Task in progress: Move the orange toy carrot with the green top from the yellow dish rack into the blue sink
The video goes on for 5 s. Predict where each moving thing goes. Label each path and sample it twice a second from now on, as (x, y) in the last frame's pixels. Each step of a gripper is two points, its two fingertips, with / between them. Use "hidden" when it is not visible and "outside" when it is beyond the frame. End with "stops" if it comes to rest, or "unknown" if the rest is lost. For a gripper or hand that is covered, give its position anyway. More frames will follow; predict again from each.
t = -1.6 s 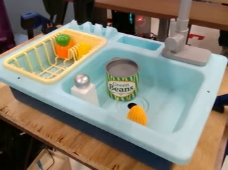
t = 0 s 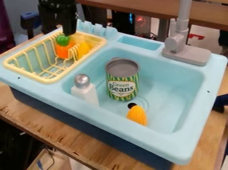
orange toy carrot with green top: (64, 47) (64, 47) (64, 47) (64, 47) (64, 42) (64, 32) hidden (126, 26) (151, 62) (165, 92) (164, 105)
black robot gripper: (49, 32)/(69, 35) (52, 35)/(71, 40) (53, 38)/(72, 43) (53, 40)/(71, 45) (55, 36)/(70, 40) (55, 25)/(70, 28) outside (125, 29)/(148, 34) (140, 56)/(161, 63) (155, 86)/(174, 95) (155, 99)/(173, 108)

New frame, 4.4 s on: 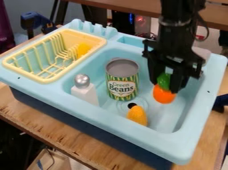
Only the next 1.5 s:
orange toy carrot with green top: (165, 89) (164, 103) (162, 106) (163, 106)
black robot gripper: (155, 83)/(174, 93) (155, 96)/(174, 106) (141, 84)/(163, 93) (113, 44)/(142, 51)

